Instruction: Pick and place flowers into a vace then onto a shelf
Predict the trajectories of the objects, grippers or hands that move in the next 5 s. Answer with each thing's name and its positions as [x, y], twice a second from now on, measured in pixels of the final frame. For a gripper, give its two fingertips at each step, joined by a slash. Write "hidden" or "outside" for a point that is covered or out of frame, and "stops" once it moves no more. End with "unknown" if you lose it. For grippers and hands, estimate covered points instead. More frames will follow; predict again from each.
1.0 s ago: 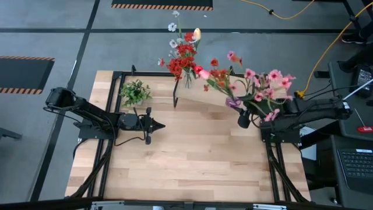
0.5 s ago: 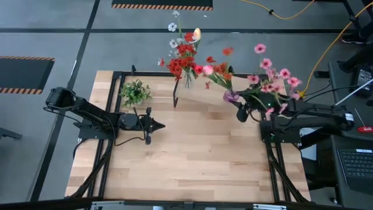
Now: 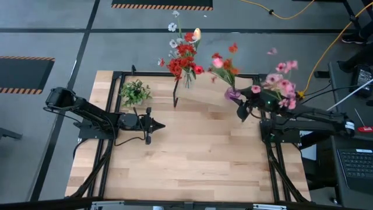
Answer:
robot's left gripper: [165, 126]/[165, 126] [165, 126]/[165, 126] [165, 126]/[165, 126] [165, 126]/[165, 126] [165, 126]/[165, 126] [165, 126]/[165, 126] [166, 125]/[166, 125] [164, 124]/[164, 124] [156, 122]/[156, 122] [153, 120]/[153, 120] [148, 115]/[148, 115]
robot's right gripper: [231, 97]/[235, 91] [230, 98]/[234, 92] [230, 96]/[233, 90] [228, 98]/[235, 88] [231, 100]/[238, 90] [234, 106]/[240, 95] [236, 107]/[240, 98] [231, 112]/[232, 109] [222, 121]/[222, 121] [213, 127]/[213, 126] [213, 130]/[213, 130]

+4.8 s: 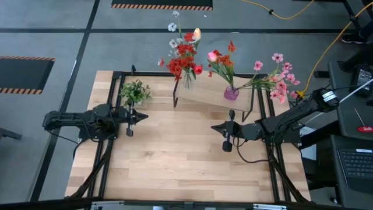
robot's left gripper: [149, 117]/[149, 117] [148, 111]/[148, 111] stops
robot's right gripper: [211, 128]/[211, 128] [222, 128]/[222, 127] [228, 126]/[228, 125] [229, 126]/[229, 126] [229, 127]/[229, 126] [230, 126]/[230, 125] stops

